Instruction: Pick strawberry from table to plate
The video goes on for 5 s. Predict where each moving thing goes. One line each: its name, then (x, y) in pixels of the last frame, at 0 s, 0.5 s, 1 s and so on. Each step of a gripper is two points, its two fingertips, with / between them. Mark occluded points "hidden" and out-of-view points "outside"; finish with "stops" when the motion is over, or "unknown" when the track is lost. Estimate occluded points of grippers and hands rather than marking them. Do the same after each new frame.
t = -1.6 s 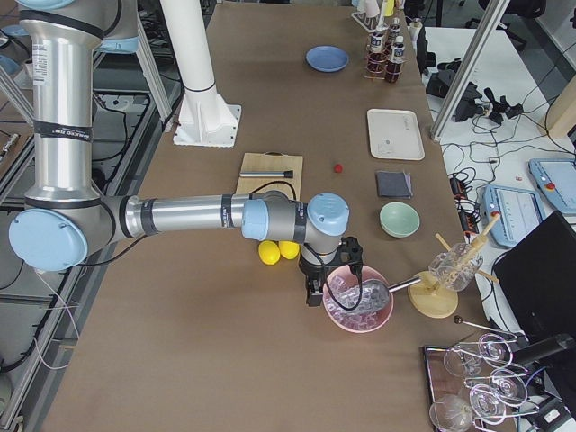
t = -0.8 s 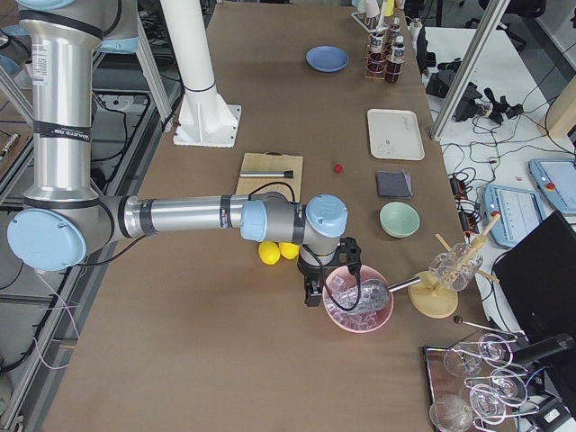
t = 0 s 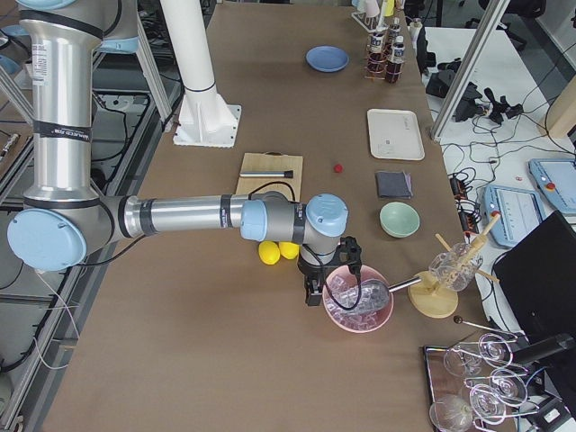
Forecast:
left gripper: outside outside outside outside outside outside (334, 31)/(334, 28) (332, 42)/(332, 38) (331, 48)/(331, 43) stops
right gripper: (311, 305)/(312, 295) (311, 305)/(312, 295) (311, 304)/(312, 294) (318, 296)/(319, 287) (331, 282)/(330, 273) (337, 259)/(335, 250) (338, 231)/(337, 224) (334, 212)/(334, 205) (332, 207)/(332, 200) stops

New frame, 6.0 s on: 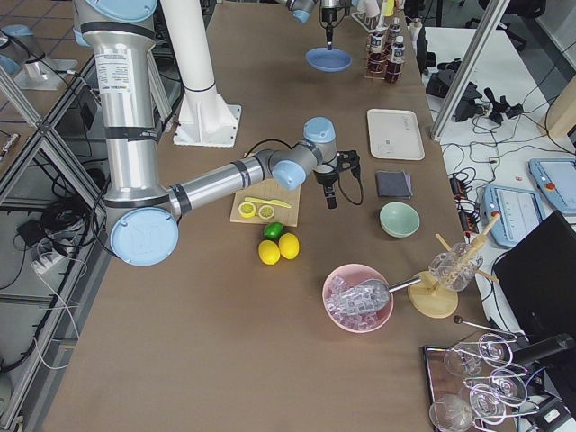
blue plate: (328, 59) (324, 89) (320, 116) (319, 120) (318, 123) stops
left gripper: (329, 50)/(329, 48) (324, 78)/(324, 76) (320, 103)/(320, 100) (321, 100)/(321, 96) (323, 96)/(323, 92) (324, 94)/(324, 89) outside outside outside outside outside
right gripper: (331, 208)/(331, 201) (331, 207)/(330, 200) (330, 205)/(329, 198) (328, 199)/(327, 192) (325, 193)/(325, 186) (326, 186)/(326, 180) (330, 179)/(330, 173) (333, 172)/(333, 165) (340, 173)/(340, 166) stops

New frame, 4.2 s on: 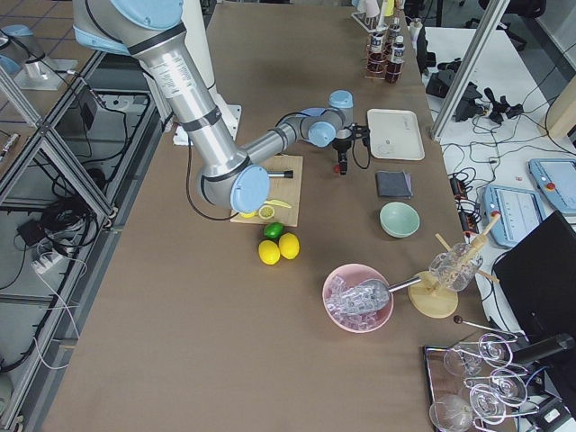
small red strawberry: (337, 168) hidden hidden hidden hidden hidden hidden hidden hidden hidden (317, 127)
right gripper: (343, 175)/(343, 167) (341, 173)/(341, 167) (339, 171)/(339, 167) (331, 151)/(331, 147) (324, 136)/(324, 132) (319, 132)/(319, 128) (315, 129)/(315, 126) (316, 132)/(316, 127) (320, 131)/(320, 125) (326, 130)/(326, 124) (339, 150)/(339, 144)

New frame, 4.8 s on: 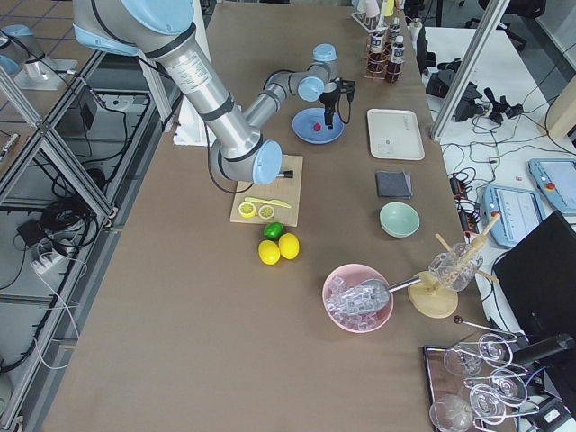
right gripper: (329, 129)/(329, 123) (349, 172)/(349, 165) (369, 215)/(369, 207) (367, 278)/(366, 268) (359, 306)/(358, 295) (350, 320)/(350, 308) (343, 331)/(343, 318) (342, 331)/(342, 319) (339, 331)/(339, 319) stops

